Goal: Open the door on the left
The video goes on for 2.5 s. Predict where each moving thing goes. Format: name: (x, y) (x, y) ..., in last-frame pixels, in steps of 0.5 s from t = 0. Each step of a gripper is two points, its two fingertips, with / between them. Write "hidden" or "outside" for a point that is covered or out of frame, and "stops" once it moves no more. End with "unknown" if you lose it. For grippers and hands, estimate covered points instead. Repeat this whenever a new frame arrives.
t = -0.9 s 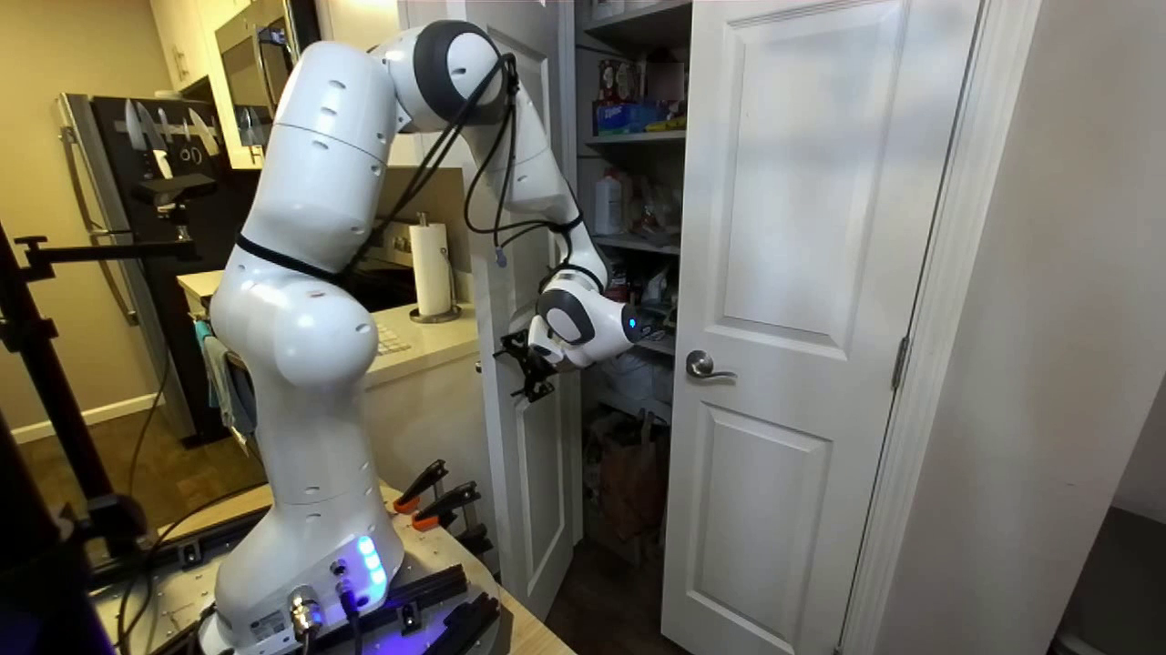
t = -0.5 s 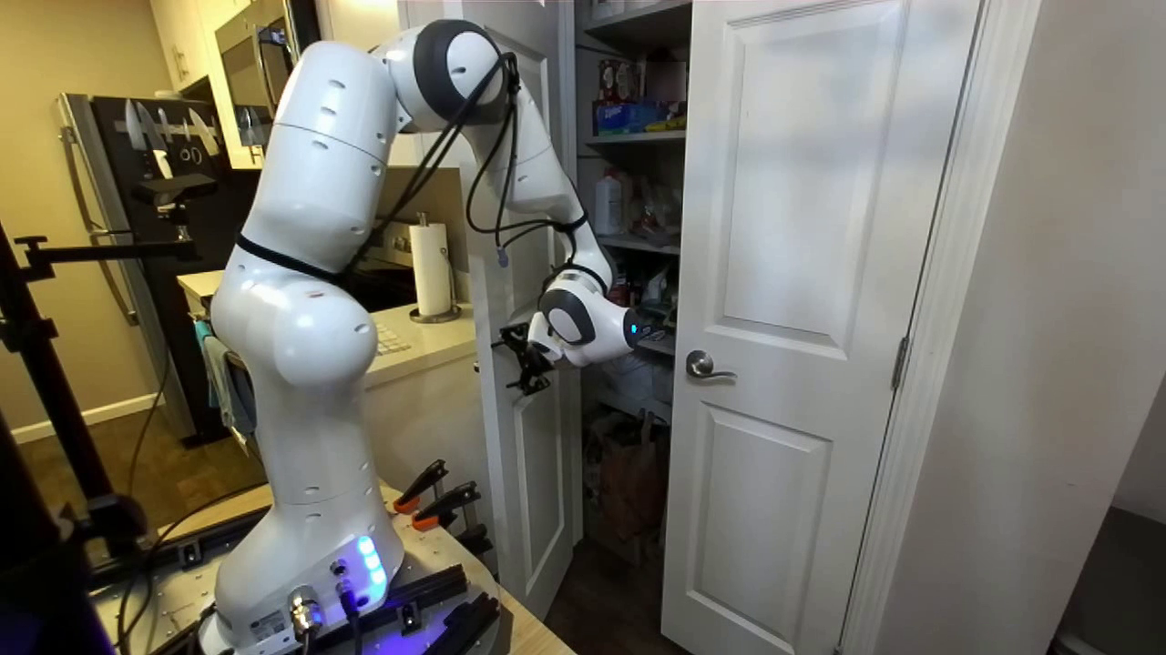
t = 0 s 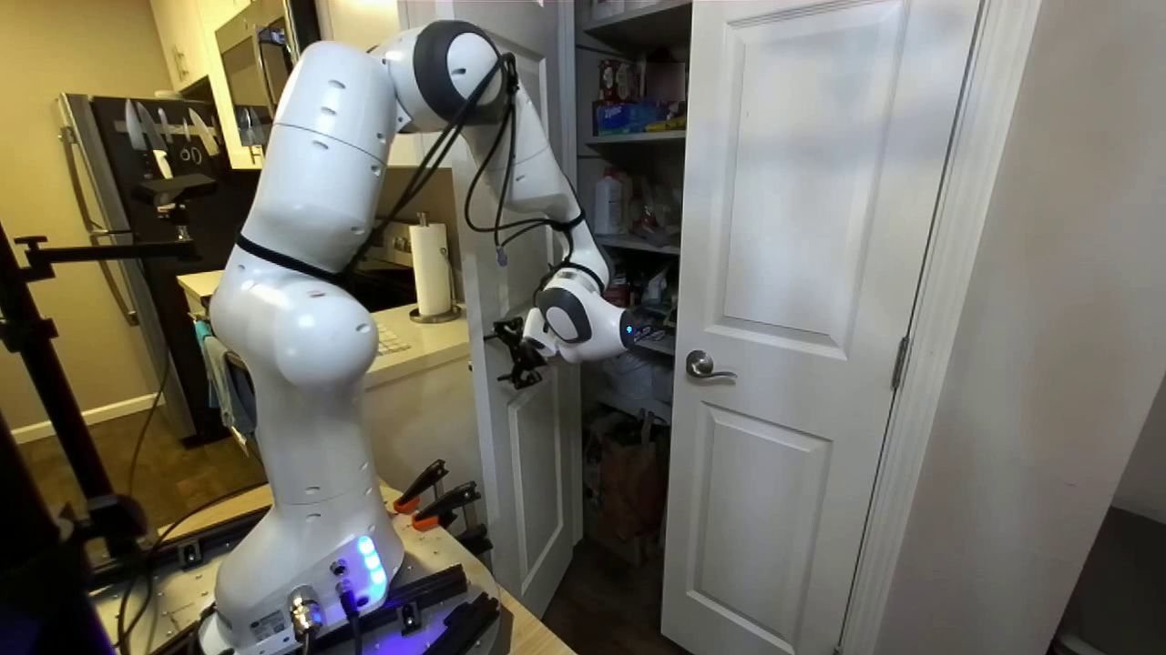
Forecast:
gripper: (485, 341)/(498, 378) (468, 339)/(482, 375) (459, 325)/(473, 359) (487, 318)/(499, 352) (537, 350)/(544, 387) (563, 364)/(566, 404)

